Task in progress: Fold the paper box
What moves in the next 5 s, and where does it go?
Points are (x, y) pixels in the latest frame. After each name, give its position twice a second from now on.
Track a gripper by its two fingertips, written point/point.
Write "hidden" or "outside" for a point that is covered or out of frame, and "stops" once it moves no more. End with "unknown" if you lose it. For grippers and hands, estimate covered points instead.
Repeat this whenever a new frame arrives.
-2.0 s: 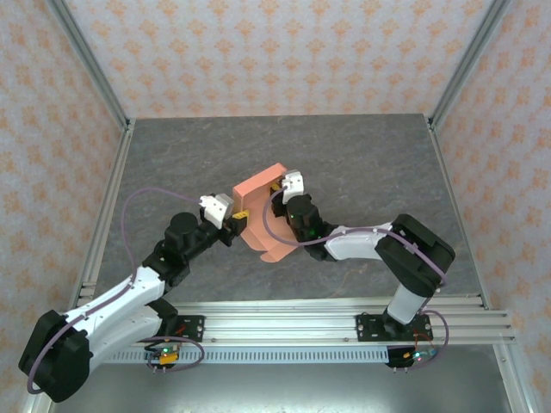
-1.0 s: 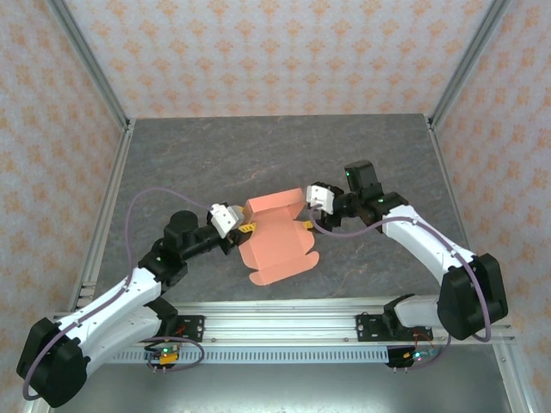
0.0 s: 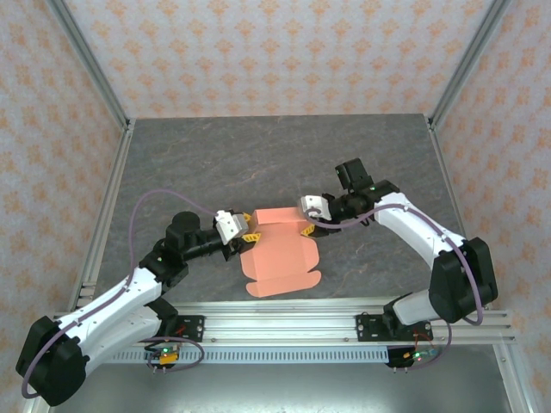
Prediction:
salmon pink paper box: (280, 249) (280, 249) (279, 250) (278, 252) (278, 251) (277, 225) (270, 207) (263, 189) (261, 188) (266, 185) (281, 210)
robot's left gripper: (255, 222)/(260, 233) (255, 222)/(260, 233) (255, 222)/(260, 234) (255, 224)/(260, 235) (254, 224)/(259, 235) (245, 210)/(253, 216) (233, 197)/(243, 198) (231, 197)/(241, 196) (229, 196)/(241, 195) (208, 200)/(236, 197) (204, 208)/(234, 210)
robot's right gripper: (303, 231)/(300, 218) (304, 234)/(301, 216) (310, 233)/(307, 218) (310, 235)/(307, 218) (309, 234)/(306, 215) (318, 198)/(343, 176) (331, 182)/(346, 202) (295, 199)/(300, 214) (288, 207)/(288, 207) (289, 185)/(290, 185) (302, 202)/(302, 202)

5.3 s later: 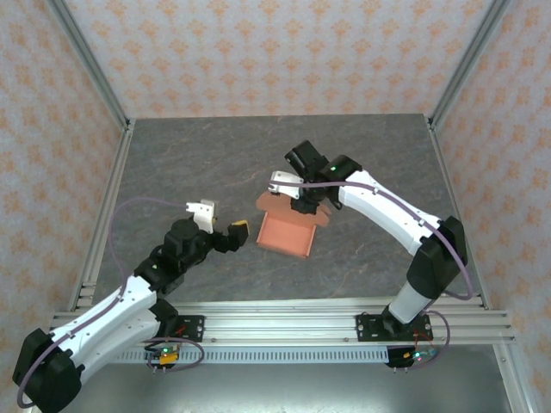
salmon pink paper box: (290, 225) (289, 224) (288, 223) (290, 223) (290, 226) (286, 229) (281, 238) stops
robot's left gripper: (218, 214)/(245, 222) (231, 214)/(255, 225) (245, 193)/(268, 202) (229, 192)/(251, 177) (237, 216)/(249, 195) (254, 221)/(263, 204) (261, 212)/(268, 198) (218, 210)/(241, 192) (216, 240)/(242, 233) (236, 240)/(258, 241) (245, 226)/(258, 225)
robot's right gripper: (298, 203)/(299, 198) (297, 191)/(307, 177) (320, 200)/(338, 203) (321, 190)/(333, 206) (328, 178)/(337, 198) (308, 192)/(316, 205) (302, 197)/(311, 213) (315, 190)/(329, 201) (322, 224)/(338, 225) (306, 217)/(320, 213) (299, 219)/(307, 216)

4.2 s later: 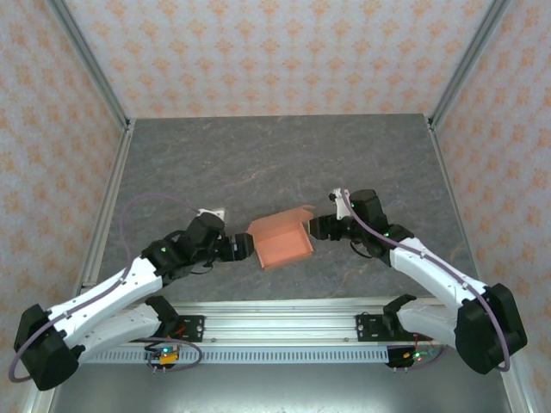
salmon pink paper box: (282, 237) (280, 236) (278, 234) (275, 231) (276, 230) (275, 230) (273, 231) (269, 231) (266, 230) (270, 230) (271, 232)
robot's left gripper: (226, 244)/(250, 242) (237, 231)/(254, 231) (247, 222)/(258, 222) (243, 218)/(254, 218) (237, 218)/(253, 219) (230, 231)/(248, 231) (230, 234)/(245, 234) (235, 233)/(237, 233) (240, 221)/(240, 221) (245, 226)/(245, 226) (246, 230)/(246, 230)
robot's right gripper: (311, 223)/(326, 219) (304, 219)/(315, 215) (296, 218)/(303, 215) (296, 218)/(306, 215) (288, 209)/(300, 200) (291, 208)/(296, 205) (289, 207)/(299, 197) (290, 209)/(290, 208) (292, 207)/(293, 207) (292, 213)/(296, 213) (289, 214)/(297, 214)

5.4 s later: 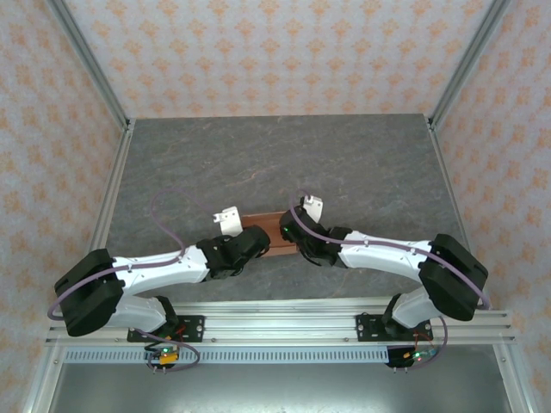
salmon pink paper box: (269, 234) (272, 232) (276, 229) (277, 229) (278, 228) (279, 228) (280, 227) (282, 225) (283, 225) (285, 225) (292, 225)
robot's left gripper: (244, 231)/(244, 231) (244, 233)/(244, 233) (249, 231)/(249, 231) (250, 230)/(250, 230) (249, 230)/(250, 230) (252, 228)/(252, 228) (252, 226)/(252, 226) (254, 225)/(254, 225) (257, 222)/(257, 222) (259, 222)/(259, 222) (263, 228)/(271, 228)
robot's right gripper: (288, 220)/(295, 222) (297, 224)/(310, 230) (325, 192)/(341, 206) (313, 194)/(321, 213) (303, 195)/(311, 212) (293, 205)/(300, 218) (309, 192)/(320, 208) (300, 196)/(312, 209) (294, 194)/(307, 208) (297, 206)/(306, 218) (305, 210)/(315, 220)

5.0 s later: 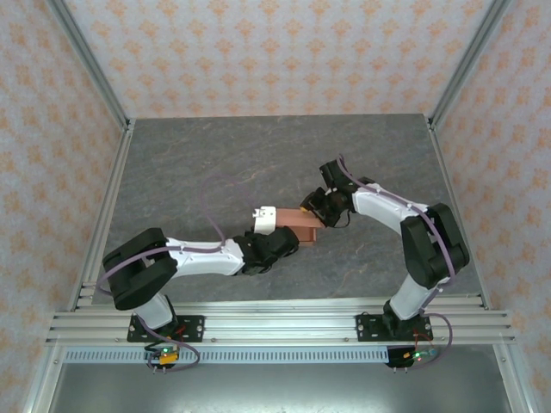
salmon pink paper box: (292, 225) (294, 225) (296, 225) (303, 228) (307, 230) (310, 230) (312, 230) (312, 229) (311, 228) (308, 225) (304, 222)
robot's left gripper: (262, 228)/(272, 229) (259, 229)/(281, 229) (247, 211)/(271, 207) (253, 226)/(276, 224) (256, 227)/(279, 226) (260, 228)/(281, 226) (271, 229)/(293, 227) (277, 231)/(296, 228) (276, 228)/(290, 224) (283, 223)/(288, 219) (278, 221)/(281, 218)
robot's right gripper: (305, 210)/(315, 220) (307, 210)/(317, 220) (307, 210)/(318, 220) (317, 203)/(332, 213) (326, 218)/(343, 224) (326, 213)/(343, 219) (327, 227)/(341, 233) (331, 217)/(346, 225) (328, 210)/(343, 220) (321, 216)/(333, 228) (319, 214)/(332, 228)

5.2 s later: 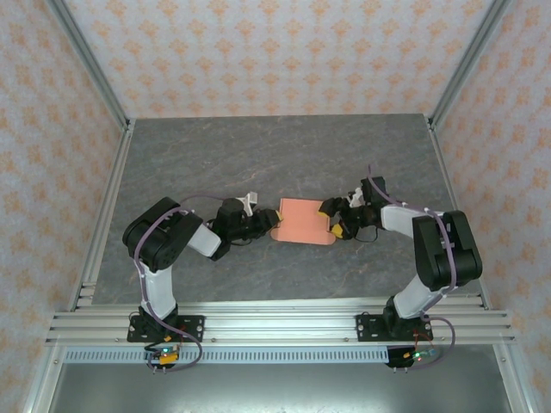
salmon pink paper box: (304, 222) (301, 218) (298, 214) (296, 210) (292, 218) (294, 226) (301, 231) stops
robot's left gripper: (278, 221)/(281, 218) (274, 218)/(277, 215) (271, 217)/(275, 213) (255, 215)/(270, 207) (257, 214)/(274, 240) (270, 222)/(275, 243) (281, 226)/(284, 241) (282, 232)/(286, 246) (285, 229)/(288, 242) (283, 228)/(286, 242) (282, 225)/(285, 239)
robot's right gripper: (318, 214)/(328, 228) (317, 212)/(327, 228) (312, 209)/(318, 222) (312, 205)/(314, 217) (311, 210)/(314, 223) (308, 221)/(314, 233) (319, 209)/(327, 229) (346, 205)/(361, 215) (334, 218)/(347, 214) (328, 216)/(332, 215) (324, 212)/(327, 212)

